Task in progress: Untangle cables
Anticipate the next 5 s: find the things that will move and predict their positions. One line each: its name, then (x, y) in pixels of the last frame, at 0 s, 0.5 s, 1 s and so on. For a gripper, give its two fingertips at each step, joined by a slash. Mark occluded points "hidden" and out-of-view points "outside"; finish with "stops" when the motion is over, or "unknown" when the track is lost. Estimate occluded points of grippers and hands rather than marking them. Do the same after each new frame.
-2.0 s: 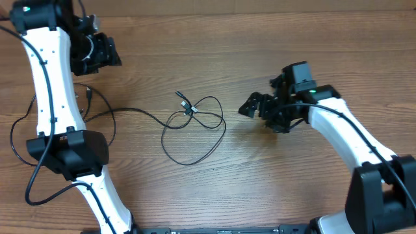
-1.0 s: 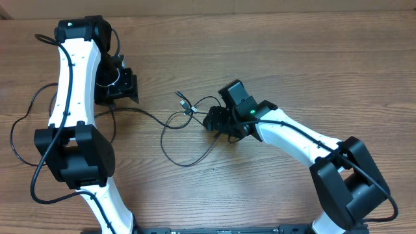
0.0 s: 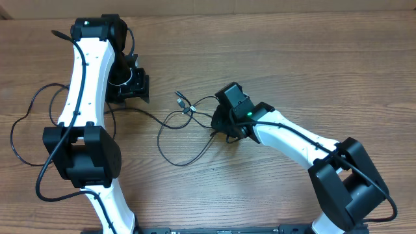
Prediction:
thin black cable with tag: (190, 129) (190, 128) (200, 125) (243, 113) (245, 113) (239, 109) (238, 96) (240, 93) (243, 92) stops
long black cable with silver plugs: (88, 121) (88, 121) (93, 120) (115, 114) (118, 113) (117, 113) (116, 114) (117, 115) stops
robot's left gripper: (128, 105)/(149, 101) (128, 105)/(149, 101) (128, 104)/(149, 101) (127, 101)/(151, 98) (149, 102)/(174, 99) (170, 111)/(197, 105) (172, 115)/(197, 98) (174, 113)/(199, 96) (173, 120)/(198, 103) (173, 120)/(197, 104) (173, 117)/(189, 107)
robot's right gripper: (215, 122)/(222, 125) (210, 126)/(217, 130) (219, 125)/(219, 125) (263, 92)/(263, 92) (261, 95)/(261, 95) (248, 92)/(248, 92) (241, 80)/(241, 80) (252, 71)/(252, 71) stops

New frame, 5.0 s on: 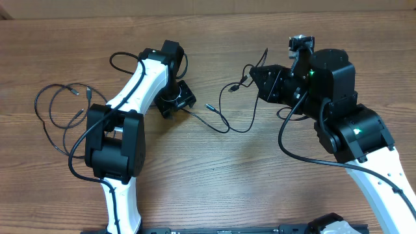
thin black cable with tag: (245, 92) (245, 92) (248, 95) (251, 99) (286, 112) (287, 117) (272, 113) (241, 109) (231, 108) stops
long black cable with silver plugs: (118, 117) (118, 117) (108, 112) (98, 108) (61, 108) (33, 98) (39, 101) stops
robot's left gripper: (173, 117)/(189, 107) (176, 118)/(189, 111) (176, 115)/(176, 115) (107, 91)/(108, 91) (52, 96)/(52, 96) outside outside/(2, 63) (54, 74)/(78, 47) (127, 66)/(157, 53) (210, 87)/(239, 89) (237, 101)/(262, 111)
robot's right gripper: (254, 72)/(254, 72) (254, 72)/(254, 72) (255, 74)/(255, 74) (291, 89)/(291, 89) (298, 89)/(299, 90) (296, 90)/(298, 91) (295, 91)/(296, 91) (254, 77)/(265, 78) (265, 97)/(285, 102) (302, 97)/(323, 111) (302, 99)/(324, 113)

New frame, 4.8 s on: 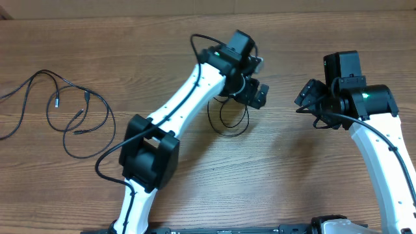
thin black cable with tag: (231, 108) (229, 101) (197, 64) (103, 72) (32, 80) (53, 90) (55, 98) stops
robot's left gripper: (237, 94)/(264, 103) (242, 108)/(246, 109) (163, 32)/(163, 32) (3, 42)/(4, 42) outside outside outside/(7, 51) (96, 49)/(128, 37) (141, 72)/(175, 72) (132, 126)/(167, 126) (114, 143)/(151, 140)
robot's right gripper: (302, 98)/(323, 112) (302, 99)/(324, 114) (302, 99)/(324, 114) (302, 99)/(324, 114) (302, 99)/(324, 114) (302, 99)/(324, 113) (300, 98)/(325, 114) (271, 75)/(301, 82) (273, 117)/(304, 123) (275, 129)/(307, 135) (268, 138)/(301, 140)

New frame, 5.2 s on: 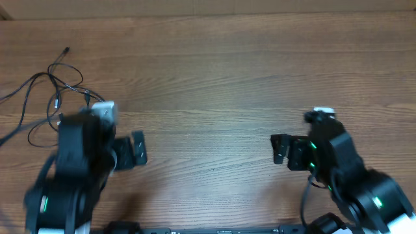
robot's left gripper: (104, 141)/(142, 136) (91, 152)/(133, 146) (92, 157)/(133, 151) stops
robot's right gripper: (275, 138)/(310, 139) (286, 134)/(323, 137) (286, 134)/(323, 138) (295, 124)/(333, 130) (323, 100)/(364, 105) (326, 113)/(365, 117) (320, 122)/(357, 124) (301, 131)/(334, 130) stops

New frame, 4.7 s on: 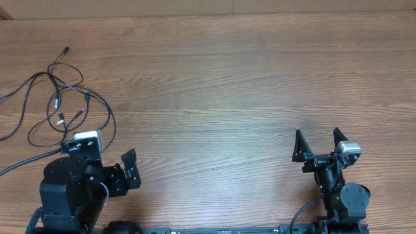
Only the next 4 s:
robot's left gripper: (92, 157)/(133, 151) (98, 155)/(137, 149) (110, 137)/(144, 135) (115, 131)/(151, 134) (122, 135)/(157, 140) stops

